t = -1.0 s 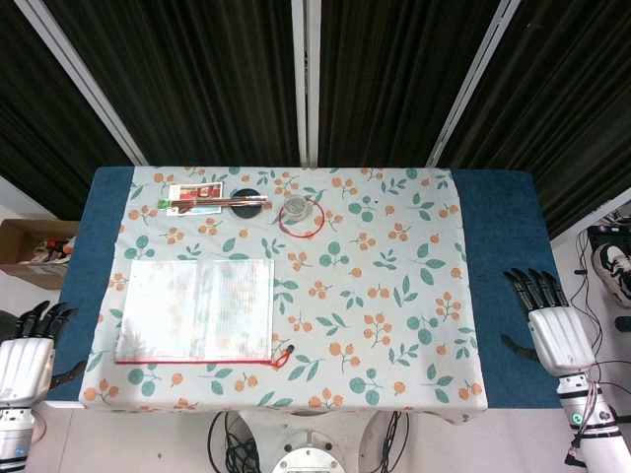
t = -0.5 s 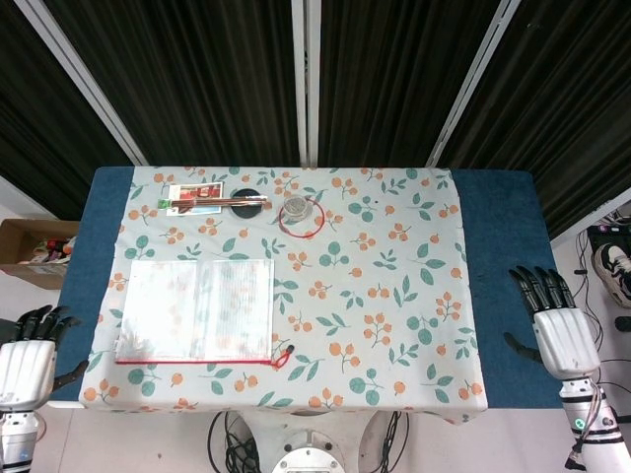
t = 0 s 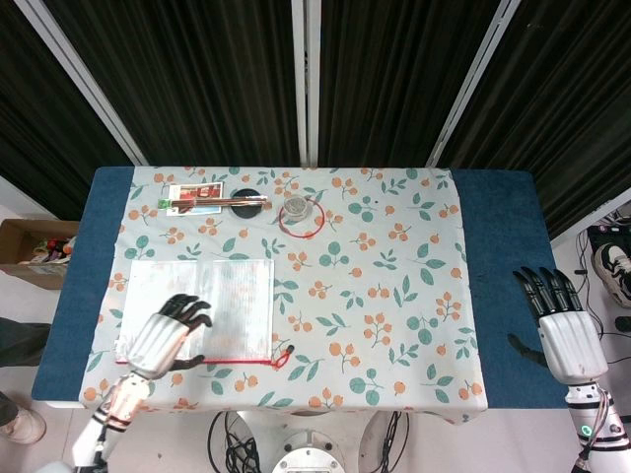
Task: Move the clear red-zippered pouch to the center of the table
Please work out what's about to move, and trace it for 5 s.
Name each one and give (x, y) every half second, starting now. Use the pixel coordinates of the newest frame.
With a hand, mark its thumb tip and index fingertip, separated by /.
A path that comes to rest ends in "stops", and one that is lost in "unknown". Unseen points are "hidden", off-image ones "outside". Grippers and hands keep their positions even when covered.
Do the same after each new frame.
clear red-zippered pouch: (197, 311) (197, 311) (198, 311) (205, 313) (208, 313) (209, 310) (206, 308) (205, 299) (193, 289) stops
left robot hand: (204, 358)/(211, 324) (251, 365)/(264, 337) (275, 370)/(289, 346) (283, 376)/(296, 355) (286, 373)/(297, 356) (289, 365)/(299, 353) (289, 360)/(298, 353) (270, 329)/(273, 317) (236, 309)/(237, 300) (213, 307)/(213, 297) (214, 306)/(215, 296)
right robot hand: (509, 335)/(514, 272) (512, 336)/(518, 272) (513, 335)/(521, 272) (515, 335)/(523, 272) (515, 334)/(524, 272) (515, 334)/(524, 271) (516, 333)/(525, 270) (503, 323)/(509, 259) (433, 309)/(413, 249) (339, 302)/(300, 257) (281, 298)/(246, 263)

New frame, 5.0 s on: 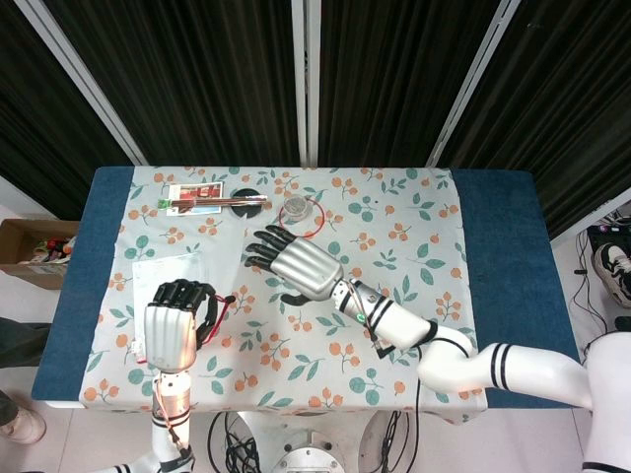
clear red-zippered pouch: (189, 291) (188, 290) (190, 289) (194, 283) (212, 277) (246, 270) (281, 269) (299, 276) (312, 290) (330, 302) (334, 305)
left robot hand: (214, 306)/(215, 296) (211, 303)/(211, 293) (208, 302)/(208, 292) (201, 303)/(200, 293) (206, 307)/(206, 297) (214, 308)/(214, 298) (208, 309)/(208, 299) (188, 311)/(187, 299) (191, 312)/(189, 272) (171, 307)/(162, 255) (120, 316)/(106, 266)
right robot hand: (281, 298)/(246, 263) (246, 301)/(226, 284) (236, 299)/(227, 292) (231, 281)/(226, 276) (245, 265)/(241, 260) (281, 267)/(277, 261) (327, 276)/(323, 270) (357, 279)/(352, 273) (361, 302)/(356, 296) (400, 339)/(376, 290) (468, 328)/(465, 264)

